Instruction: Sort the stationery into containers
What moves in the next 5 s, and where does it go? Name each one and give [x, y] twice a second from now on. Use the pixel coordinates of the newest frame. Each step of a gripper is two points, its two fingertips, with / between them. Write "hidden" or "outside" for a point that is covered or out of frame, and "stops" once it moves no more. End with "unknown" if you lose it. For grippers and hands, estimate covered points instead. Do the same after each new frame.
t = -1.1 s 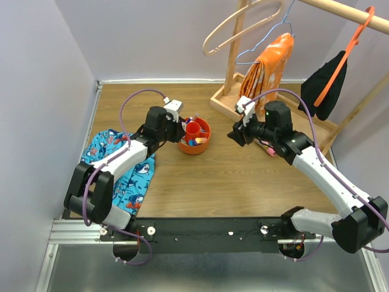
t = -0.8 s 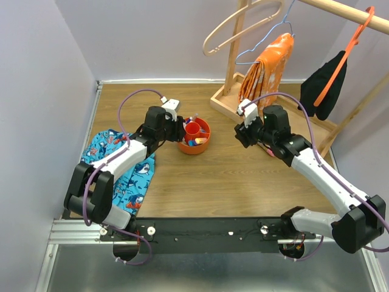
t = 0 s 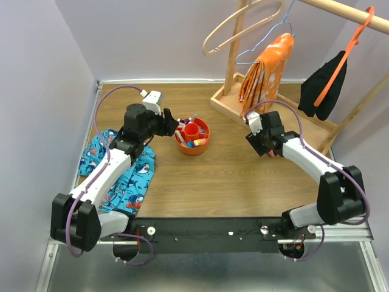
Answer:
clear tube with pink cap: [264, 146] [266, 146] [266, 146] [265, 148] [251, 160] [234, 169] [221, 179] stops
robot's left gripper: [166, 120]/[178, 122] [159, 120]/[170, 122] [160, 121]/[171, 122] [160, 121]/[171, 122] [161, 125]/[173, 128] [159, 130]/[171, 135] [188, 156]/[191, 172] [212, 173]/[205, 188] [232, 178]/[223, 189] [230, 181]/[223, 191] [226, 181]/[218, 189]
robot's right gripper: [259, 149]/[269, 141] [257, 151]/[266, 143] [258, 149]/[266, 141] [262, 153]/[270, 145] [247, 162]/[255, 157] [243, 154]/[245, 150] [237, 164]/[239, 158] [242, 139]/[251, 131] [250, 133]/[262, 126] [255, 131]/[267, 125] [255, 130]/[268, 124]

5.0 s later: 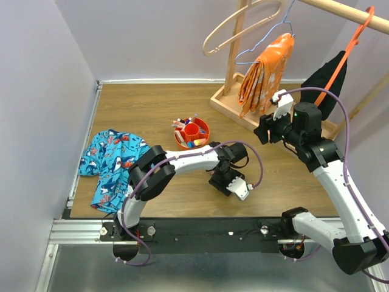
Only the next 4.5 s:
clear tube with pink cap: [221, 179] [217, 176] [218, 169] [221, 141] [200, 116] [199, 111] [195, 114] [193, 118] [191, 130] [191, 129]
robot's left gripper: [226, 181]/[218, 189] [221, 178]/[212, 186] [221, 180]/[214, 186] [230, 134]/[228, 144] [204, 108]/[208, 113] [201, 102]/[204, 107] [199, 107]/[202, 111] [197, 109]/[200, 114] [194, 111]/[199, 122] [181, 92]/[191, 106]
robot's right gripper: [255, 130]/[268, 124] [254, 129]/[267, 123] [254, 129]/[266, 124] [255, 129]/[266, 124] [253, 127]/[264, 122] [253, 126]/[263, 121] [251, 126]/[260, 121] [250, 126]/[259, 121] [250, 126]/[259, 120] [248, 138]/[264, 130]

